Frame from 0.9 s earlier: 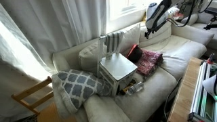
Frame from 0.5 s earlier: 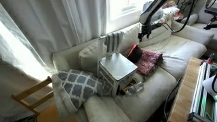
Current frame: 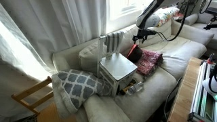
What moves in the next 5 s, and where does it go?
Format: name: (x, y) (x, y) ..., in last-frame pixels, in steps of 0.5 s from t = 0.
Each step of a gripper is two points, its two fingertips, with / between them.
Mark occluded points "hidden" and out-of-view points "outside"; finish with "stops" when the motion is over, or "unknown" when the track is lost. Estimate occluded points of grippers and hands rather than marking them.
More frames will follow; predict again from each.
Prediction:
gripper: (142, 43)/(135, 44) (140, 47)/(132, 46) (138, 50)/(133, 49) (138, 49)/(137, 49) (137, 47)/(137, 47) (138, 47)/(137, 46) (139, 51)/(139, 50) (138, 50)/(137, 49) (138, 49)/(138, 48) (142, 54)/(140, 51) (146, 49)/(141, 45)

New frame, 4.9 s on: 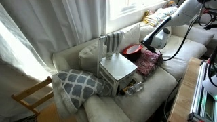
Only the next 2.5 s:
gripper: (146, 50)/(141, 46) (148, 46)/(142, 42) (147, 40)/(140, 37) (152, 32)/(143, 31) (152, 26)/(143, 26) (153, 25)/(144, 25)

